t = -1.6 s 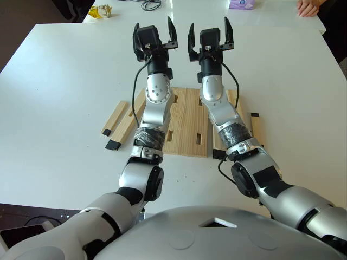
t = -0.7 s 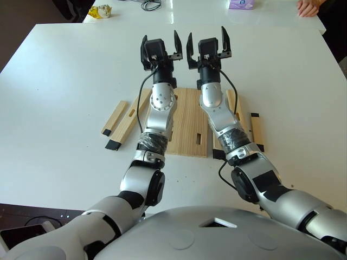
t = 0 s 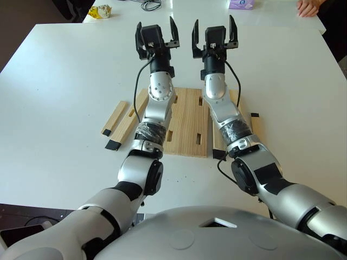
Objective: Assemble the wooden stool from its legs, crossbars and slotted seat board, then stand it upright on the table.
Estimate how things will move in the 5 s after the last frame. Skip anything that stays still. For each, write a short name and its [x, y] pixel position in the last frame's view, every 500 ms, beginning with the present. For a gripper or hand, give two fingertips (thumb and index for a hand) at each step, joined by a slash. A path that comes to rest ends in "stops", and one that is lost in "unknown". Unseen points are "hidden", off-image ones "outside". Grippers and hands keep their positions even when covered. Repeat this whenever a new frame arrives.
short wooden crossbar with one black end: [114, 118] [114, 118] [114, 118] [114, 118] [114, 118] [114, 118] [114, 118] [114, 118] [113, 118] [112, 100] [113, 25]
left gripper: [140, 22]/[170, 16] [136, 13]/[169, 7] [130, 12]/[165, 6] [116, 27]/[149, 26] [99, 56]/[126, 62] [88, 97]/[108, 106] [102, 110]/[120, 119] [104, 115]/[119, 125] [105, 119]/[115, 126] [105, 106]/[112, 109] [105, 43]/[116, 46]
right gripper: [197, 19]/[230, 15] [197, 7]/[236, 5] [200, 0]/[243, 0] [212, 3]/[254, 2] [227, 10]/[263, 6] [230, 14]/[266, 10] [230, 19]/[266, 15] [231, 22]/[266, 19] [234, 23]/[269, 22] [230, 27]/[262, 25] [201, 30]/[226, 22]
human hand: [298, 8]/[299, 15] [298, 8]/[299, 15] [308, 8]/[311, 15] [328, 13]/[335, 18] [335, 19]/[342, 23] outside outside outside outside outside outside

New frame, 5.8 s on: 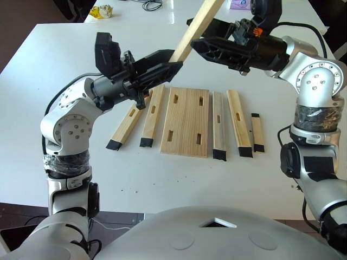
short wooden crossbar with one black end: [198, 28] [201, 42] [201, 51] [201, 53] [208, 55] [231, 78] [250, 99] [249, 101] [247, 103] [245, 105] [247, 106]
left gripper: [176, 51]/[183, 63] [180, 61]/[186, 74] [181, 68]/[187, 81] [180, 66]/[186, 82] [173, 76]/[180, 91] [163, 63]/[171, 64] [163, 42]/[170, 33] [169, 51]/[176, 43] stops
right gripper: [190, 43]/[187, 22] [194, 48]/[189, 33] [196, 47]/[192, 38] [200, 44]/[197, 37] [206, 46]/[205, 38] [227, 76]/[227, 67] [245, 102]/[244, 93] [245, 104]/[243, 95] [242, 106]/[241, 96] [241, 107]/[240, 98] [242, 110]/[241, 100]

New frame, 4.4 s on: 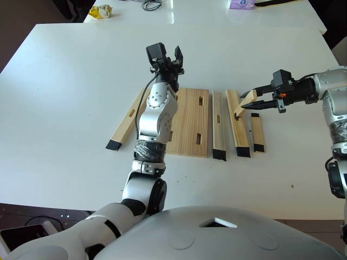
left gripper: [172, 54]/[178, 45] [170, 53]/[176, 45] [171, 53]/[177, 44] [175, 53]/[182, 44] [176, 54]/[183, 45] [175, 54]/[181, 46] [166, 53]/[172, 45] [169, 57]/[175, 49] [168, 57]/[174, 49] [165, 54]/[170, 46] [161, 51]/[167, 42]
right gripper: [241, 107]/[240, 97] [242, 109]/[241, 100] [242, 110]/[240, 101] [238, 111]/[237, 101] [239, 111]/[238, 101] [239, 113]/[240, 97] [249, 88]/[252, 67] [231, 70]/[238, 51] [227, 66]/[235, 46] [234, 72]/[241, 50] [234, 88]/[240, 73]

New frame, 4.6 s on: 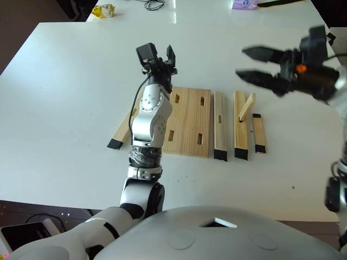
short wooden crossbar with one black end: [246, 107] [245, 107] [244, 107] [243, 107] [243, 103] [244, 100] [259, 29] hidden [232, 14] [233, 30] [232, 41]
slotted wooden leg with black tip: [239, 125] [239, 125] [238, 125] [237, 125] [237, 120] [237, 116] [234, 41] [223, 19] [193, 39] [179, 55] [177, 67]
left gripper: [164, 53]/[170, 45] [161, 50]/[166, 41] [157, 47]/[162, 37] [153, 44]/[159, 32] [155, 47]/[160, 35] [156, 49]/[162, 37] [138, 25]/[150, 13] [152, 15]/[163, 9] [167, 30]/[176, 33] [181, 32]/[186, 42] [184, 41]/[187, 49]
right gripper: [235, 73]/[242, 50] [233, 92]/[239, 78] [231, 112]/[236, 106] [229, 132]/[233, 134] [232, 131]/[237, 131] [236, 129]/[242, 128] [228, 59]/[235, 59] [222, 35]/[228, 31] [209, 74]/[213, 59] [207, 96]/[210, 78] [209, 106]/[210, 87]

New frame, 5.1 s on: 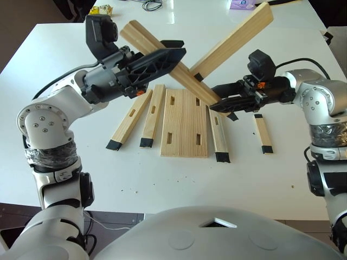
short wooden crossbar with one black end: [232, 42] [214, 48] [197, 54] [187, 78] [183, 103] [182, 110] [185, 115] [187, 119] [189, 121] [189, 110] [188, 119]
slotted wooden leg with black tip: [177, 69] [166, 70] [155, 72] [147, 85] [144, 100] [143, 106] [145, 111] [145, 114] [147, 116] [147, 108] [146, 116]
left gripper: [184, 43]/[187, 51] [172, 45]/[175, 53] [159, 46]/[164, 55] [156, 64]/[160, 77] [158, 84]/[160, 101] [158, 92]/[159, 109] [161, 98]/[162, 116] [162, 102]/[162, 121] [165, 103]/[166, 124] [163, 93]/[165, 113] [163, 102]/[164, 121]
right gripper: [209, 107]/[210, 89] [210, 107]/[210, 87] [212, 107]/[210, 86] [222, 93]/[226, 72] [232, 78]/[241, 59] [232, 77]/[241, 59] [230, 79]/[240, 62] [230, 79]/[239, 62] stops

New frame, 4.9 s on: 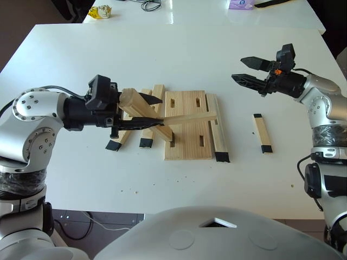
short wooden crossbar with one black end: [188, 119] [188, 120] [189, 122] [189, 124] [188, 124] [188, 125] [193, 128] [197, 130] [187, 128] [177, 126] [181, 127]
slotted wooden leg with black tip: [146, 115] [147, 116] [147, 117] [147, 118] [147, 119] [147, 120] [153, 122] [159, 125] [149, 121] [139, 119] [144, 120]
slotted wooden seat board: [187, 126] [187, 126] [187, 126] [187, 126] [187, 126] [187, 126] [191, 125] [195, 125] [187, 124] [178, 122] [181, 121]
left gripper: [163, 102]/[164, 121] [164, 103]/[165, 122] [165, 104]/[165, 124] [165, 105]/[165, 125] [165, 106]/[165, 126] [164, 107]/[164, 126] [170, 111]/[170, 130] [176, 115]/[175, 133] [165, 112]/[166, 130] [155, 110]/[155, 128] [160, 113]/[158, 130]
right gripper: [232, 76]/[241, 60] [231, 79]/[241, 63] [231, 81]/[240, 66] [231, 83]/[240, 68] [231, 83]/[240, 68] [231, 83]/[240, 68] [228, 87]/[237, 73] [224, 92]/[235, 79] [223, 97]/[235, 86] [222, 102]/[236, 93] [223, 102]/[237, 94]

